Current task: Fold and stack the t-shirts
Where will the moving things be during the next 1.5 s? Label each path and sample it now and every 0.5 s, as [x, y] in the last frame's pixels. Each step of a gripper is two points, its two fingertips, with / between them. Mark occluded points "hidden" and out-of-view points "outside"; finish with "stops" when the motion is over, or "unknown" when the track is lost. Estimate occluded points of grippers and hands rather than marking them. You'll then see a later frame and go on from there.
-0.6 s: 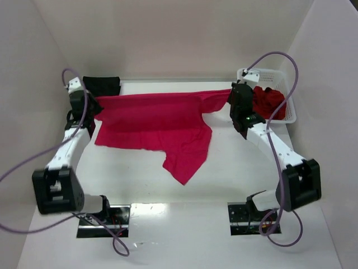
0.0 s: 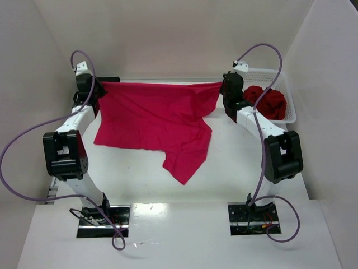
magenta t-shirt: [159, 120] [156, 104] [157, 109] [161, 98]
robot's left gripper: [101, 86]/[101, 86] [98, 70]/[98, 70] [100, 82]/[100, 82] [98, 78]/[98, 78]
robot's right gripper: [228, 82]/[228, 82] [227, 62]/[227, 62] [223, 73]/[223, 73] [227, 72]/[227, 72]

